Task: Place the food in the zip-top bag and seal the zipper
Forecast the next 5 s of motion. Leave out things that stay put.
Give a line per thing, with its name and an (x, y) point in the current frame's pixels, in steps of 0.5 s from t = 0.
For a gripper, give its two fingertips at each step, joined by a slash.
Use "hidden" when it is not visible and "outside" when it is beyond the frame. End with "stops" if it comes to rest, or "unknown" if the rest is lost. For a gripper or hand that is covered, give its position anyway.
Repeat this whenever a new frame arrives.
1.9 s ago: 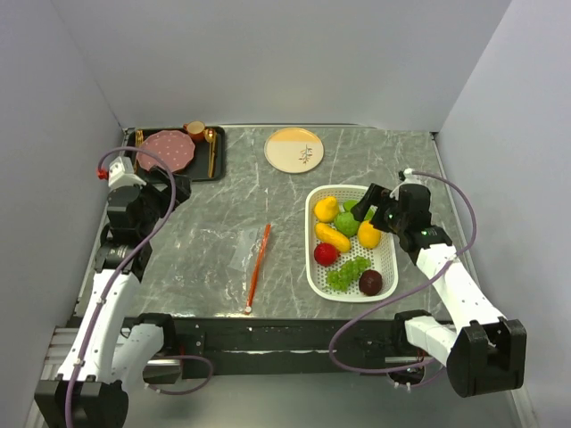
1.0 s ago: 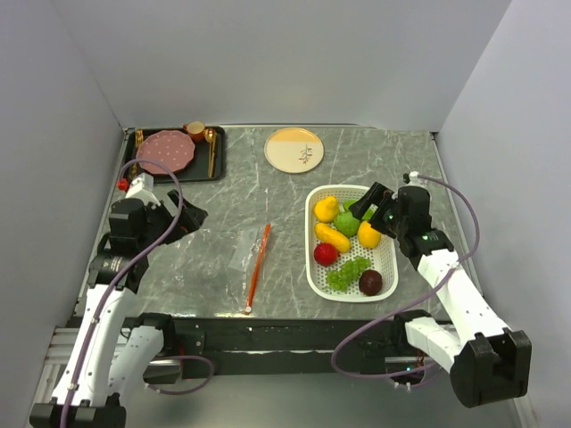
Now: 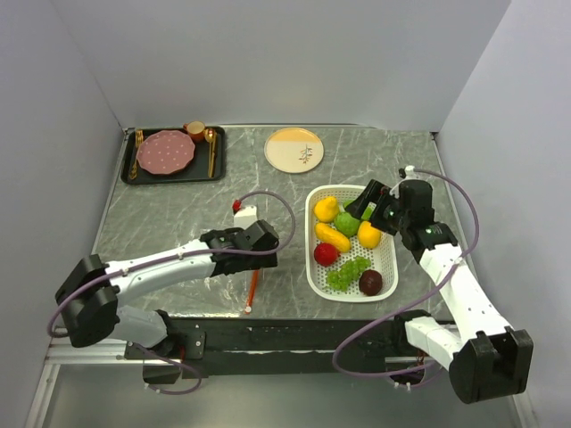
clear zip-top bag with orange zipper: (217, 265) (217, 265) (219, 265) (215, 267) (219, 251) (222, 248) (228, 244) (231, 244) (230, 241) (223, 242) (225, 240)
robot's left gripper: (242, 261)/(270, 257) (245, 268)/(262, 266) (251, 271)/(259, 270) (250, 271)/(250, 271) (253, 249)/(253, 249) (254, 246)/(254, 246) (260, 240)/(260, 240) (265, 240)/(265, 240) (258, 234)/(258, 234) (237, 237)/(237, 237) (247, 234)/(247, 234)
robot's right gripper: (347, 207)/(370, 218) (346, 211)/(368, 222) (345, 213)/(368, 224) (339, 214)/(360, 224) (312, 223)/(312, 223) (279, 242)/(279, 242) (263, 240)/(263, 240) (258, 240)/(258, 240) (261, 242)/(261, 242) (262, 240)/(262, 240) (273, 221)/(277, 222)

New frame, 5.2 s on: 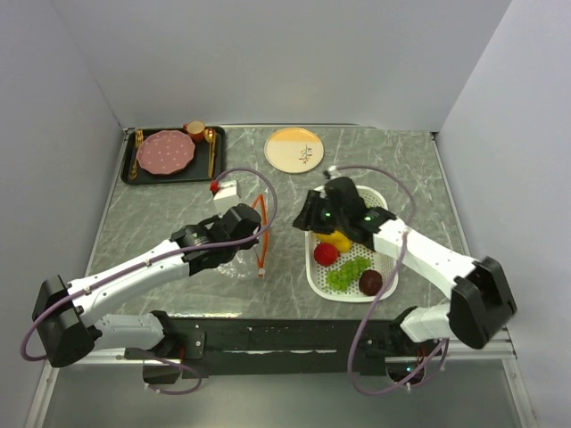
clear zip-top bag with orange zipper: (227, 238) (231, 236) (231, 236) (232, 236) (233, 236) (232, 236) (232, 236) (234, 236) stops
round bumpy green fruit: hidden (346, 224) (346, 224) (347, 225) (348, 226) (347, 226) (347, 220) (333, 212) (302, 218) (279, 228) hidden
robot's left gripper: (250, 231)/(250, 231) (257, 230)/(257, 230) (256, 230)/(256, 230) (258, 230)/(258, 230) (259, 229)/(259, 229) (259, 229)/(259, 229) (258, 230)/(258, 230) (259, 229)/(259, 229) (262, 230)/(262, 230) stops
robot's right gripper: (294, 223)/(305, 225) (338, 218)/(360, 227) (340, 223)/(363, 232) (336, 216)/(359, 223) (336, 222)/(360, 228) (336, 223)/(358, 228) (337, 221)/(358, 226) (331, 206)/(351, 212) (291, 215)/(307, 219) (269, 226)/(285, 230) (265, 224)/(287, 228)

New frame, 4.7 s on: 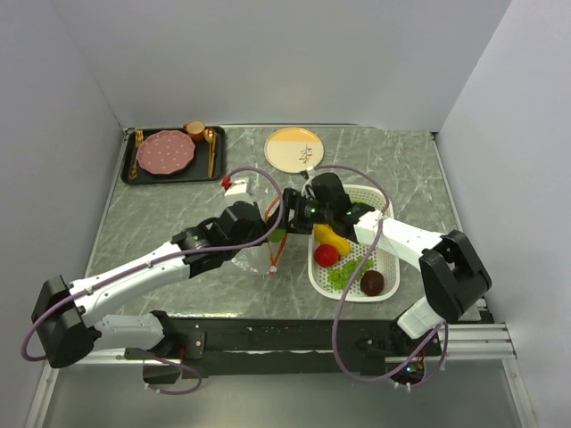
bunch of green grapes: (350, 274) (350, 274) (350, 274) (350, 274) (350, 274) (349, 275) (348, 274) (345, 251) (315, 232) (284, 237) (271, 238)
robot's right gripper: (265, 226)/(281, 230) (273, 219)/(295, 222) (326, 215)/(353, 223) (329, 238)/(356, 242) (343, 245)/(366, 255) (343, 263)/(360, 272) (350, 268)/(350, 268) (354, 233)/(354, 234) (317, 217)/(317, 217) (280, 225)/(280, 225) (270, 223)/(272, 224)

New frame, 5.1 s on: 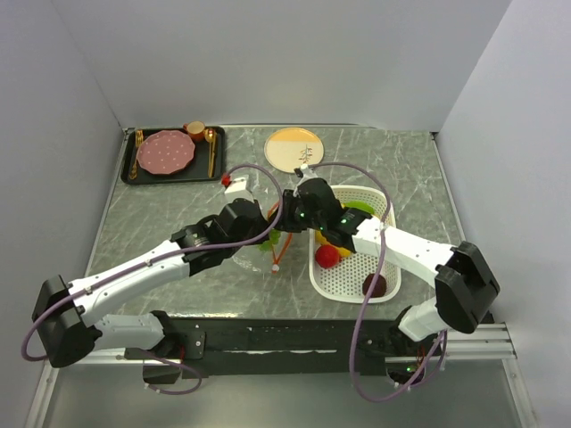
bunch of green grapes: (269, 237) (262, 243) (256, 249) (255, 250) (255, 250) (254, 250) stops
red apple: (327, 256) (327, 256) (327, 256) (327, 256) (326, 254) (323, 250) (310, 234) (280, 235) (264, 248) stops
robot's right gripper: (267, 222)/(270, 222) (256, 224)/(276, 225) (309, 209)/(332, 214) (324, 250)/(347, 254) (318, 252)/(338, 256) (319, 249)/(337, 252) (306, 231)/(322, 234) (275, 229)/(288, 232) (278, 224)/(299, 226) (321, 229)/(346, 232) (323, 243)/(347, 241)

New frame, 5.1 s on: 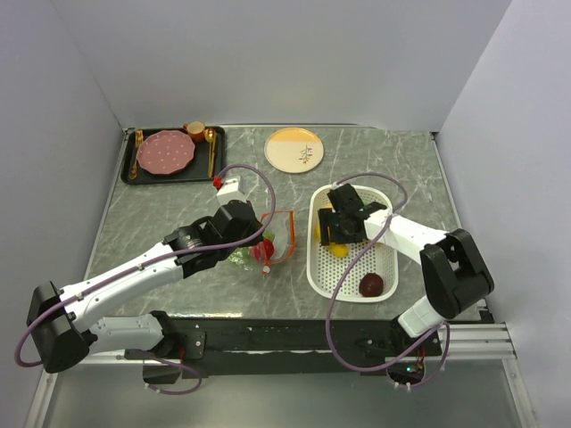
elongated yellow mango: (331, 240) (327, 243) (319, 232) (300, 236) (279, 230) (261, 223) (256, 223) stops
robot's right gripper: (324, 243)/(344, 241) (325, 244)/(337, 244) (321, 233)/(333, 234) (299, 240)/(309, 240) (272, 234)/(282, 235) (257, 223)/(269, 225) (274, 215)/(294, 216) (332, 216)/(358, 223) (329, 210)/(355, 216) (328, 212)/(342, 215) (323, 213)/(345, 218)

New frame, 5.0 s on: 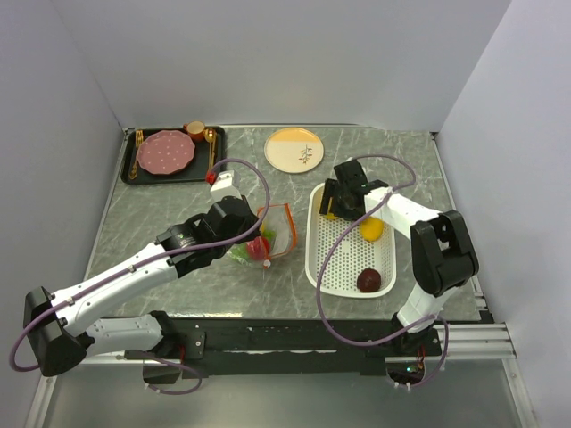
yellow pear: (332, 209) (332, 208) (332, 208) (332, 208) (333, 209) (328, 216) (291, 223) (277, 226) (263, 228) (257, 229) (258, 229)
robot's right gripper: (323, 213)/(345, 218) (321, 196)/(344, 201) (325, 201)/(345, 205) (326, 203)/(343, 206) (326, 203)/(344, 207) (322, 210)/(338, 215) (275, 225)/(288, 228) (265, 225)/(267, 226) (317, 203)/(334, 209) (351, 223)/(374, 229) (359, 222)/(382, 227)

